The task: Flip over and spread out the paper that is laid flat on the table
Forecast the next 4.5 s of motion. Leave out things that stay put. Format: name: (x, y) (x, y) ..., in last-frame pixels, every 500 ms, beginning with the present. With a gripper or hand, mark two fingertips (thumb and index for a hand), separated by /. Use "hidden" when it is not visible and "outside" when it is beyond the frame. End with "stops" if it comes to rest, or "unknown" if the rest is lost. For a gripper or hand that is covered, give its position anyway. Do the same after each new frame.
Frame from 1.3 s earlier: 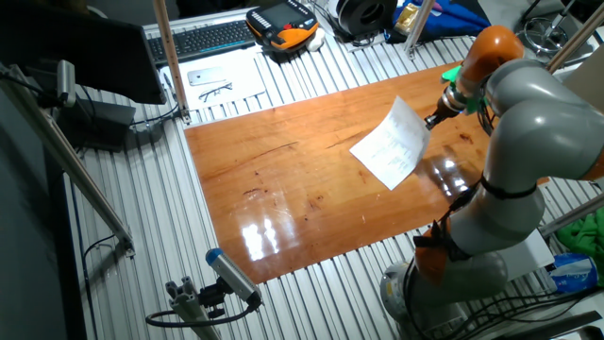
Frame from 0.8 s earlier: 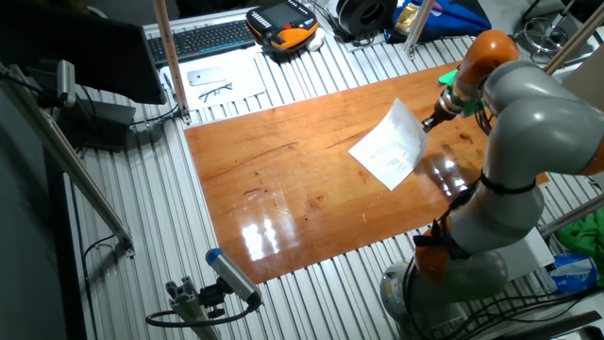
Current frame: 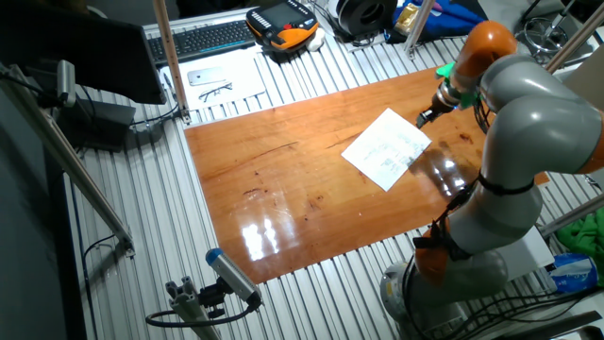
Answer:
human hand: outside outside outside outside outside outside (227, 8)/(223, 17) (234, 16)/(232, 28) (231, 20)/(227, 32) (223, 24)/(217, 36)
gripper: (415, 126)/(426, 121) (409, 118)/(413, 116) (404, 108)/(404, 108) (400, 102)/(400, 102) (398, 101)/(398, 101) (392, 102)/(392, 102) stops

